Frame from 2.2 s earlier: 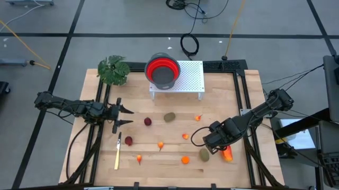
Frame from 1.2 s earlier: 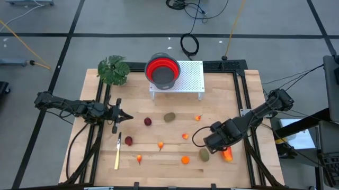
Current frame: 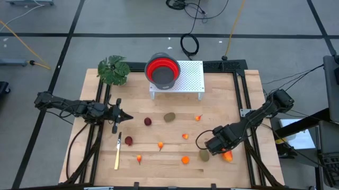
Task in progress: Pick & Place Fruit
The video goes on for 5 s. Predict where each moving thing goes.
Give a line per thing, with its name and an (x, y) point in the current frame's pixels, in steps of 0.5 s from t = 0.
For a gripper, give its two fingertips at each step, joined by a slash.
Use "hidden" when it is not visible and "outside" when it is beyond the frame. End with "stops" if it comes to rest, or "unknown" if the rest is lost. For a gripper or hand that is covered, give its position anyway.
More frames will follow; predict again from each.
red-orange mango: (226, 152) (227, 152) (227, 153) (225, 153) (214, 142) (196, 130) (186, 121) (179, 113) (177, 112) (177, 115) (177, 118)
robot's left gripper: (133, 118)/(133, 118) (133, 118)/(133, 118) (133, 118)/(133, 119) (133, 118)/(133, 118) (134, 117)/(134, 118) (134, 116)/(134, 116) (137, 114)/(137, 119) (144, 112)/(143, 121) (155, 115)/(154, 126) (169, 117)/(168, 128) (176, 119)/(174, 131)
robot's right gripper: (222, 149)/(230, 145) (222, 149)/(230, 145) (222, 149)/(229, 145) (222, 149)/(227, 146) (212, 140)/(218, 139) (194, 126)/(197, 124) (182, 116)/(184, 113) (178, 110)/(179, 104) (178, 110)/(179, 103) (178, 115)/(179, 108) (179, 117)/(179, 111)

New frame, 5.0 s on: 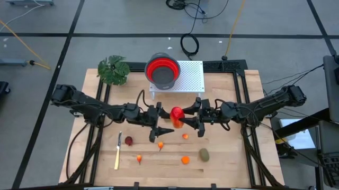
red-orange mango: (177, 118) (174, 120) (171, 122) (171, 123) (171, 125) (171, 125) (171, 122) (170, 113) (169, 97) (165, 76) (163, 65)
robot's left gripper: (176, 119)/(174, 131) (177, 119)/(175, 131) (177, 121)/(174, 132) (176, 123)/(174, 132) (176, 124)/(174, 133) (176, 124)/(173, 133) (176, 121)/(174, 130) (175, 113)/(175, 121) (170, 94)/(173, 102) (166, 76)/(170, 83) (159, 59)/(165, 64)
robot's right gripper: (179, 117)/(179, 111) (173, 122)/(173, 115) (173, 122)/(173, 116) (173, 126)/(172, 119) (174, 127)/(173, 120) (175, 129)/(173, 120) (184, 123)/(182, 114) (194, 122)/(193, 113) (201, 117)/(201, 112) (208, 117)/(208, 117) (208, 112)/(208, 112)

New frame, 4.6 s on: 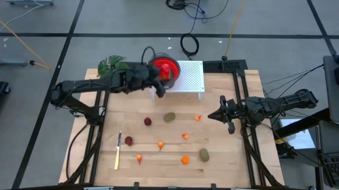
red-orange mango: (165, 72) (162, 64) (162, 62) (164, 68) (163, 68) (163, 69) (163, 70) (164, 73) (165, 76) stops
robot's left gripper: (164, 72)/(169, 79) (159, 58)/(164, 63) (163, 64)/(168, 69) (162, 70)/(167, 75) (162, 71)/(167, 76) (162, 70)/(166, 75) (162, 70)/(167, 75) (162, 70)/(168, 76) (160, 62)/(166, 68) (162, 69)/(166, 75) (169, 89)/(170, 93)

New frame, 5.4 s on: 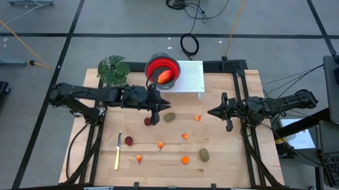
robot's left gripper: (171, 103)/(171, 105) (175, 113)/(175, 114) (177, 118)/(177, 120) (173, 117)/(174, 121) (171, 114)/(176, 123) (171, 113)/(175, 124) (170, 113)/(173, 125) (170, 112)/(172, 123) (169, 111)/(172, 122) (170, 112)/(172, 121) (170, 114)/(171, 121)

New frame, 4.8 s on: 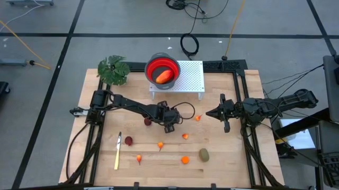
brown kiwi: hidden hidden (182, 129) (184, 134) (169, 128) (176, 121) (183, 113) (190, 107) (190, 108) (181, 87) (165, 67)
robot's left gripper: (170, 113)/(171, 120) (173, 115)/(175, 122) (186, 127)/(185, 135) (190, 133)/(184, 140) (174, 127)/(163, 134) (176, 120)/(165, 127) (193, 102)/(189, 104) (196, 106)/(193, 108) (193, 106)/(195, 110) (181, 84)/(185, 89) (163, 61)/(168, 67)

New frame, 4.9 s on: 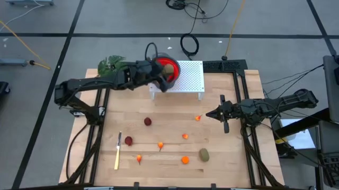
brown kiwi: (167, 70) (158, 58) (159, 63) (160, 68) (160, 68) (160, 69) (160, 71) stops
robot's left gripper: (167, 66)/(172, 73) (156, 54)/(161, 60) (157, 60)/(161, 67) (159, 65)/(162, 72) (159, 65)/(162, 72) (159, 65)/(163, 72) (159, 54)/(165, 63) (159, 68)/(163, 75) (154, 93)/(157, 98) (144, 112)/(146, 114) (134, 123)/(135, 124)

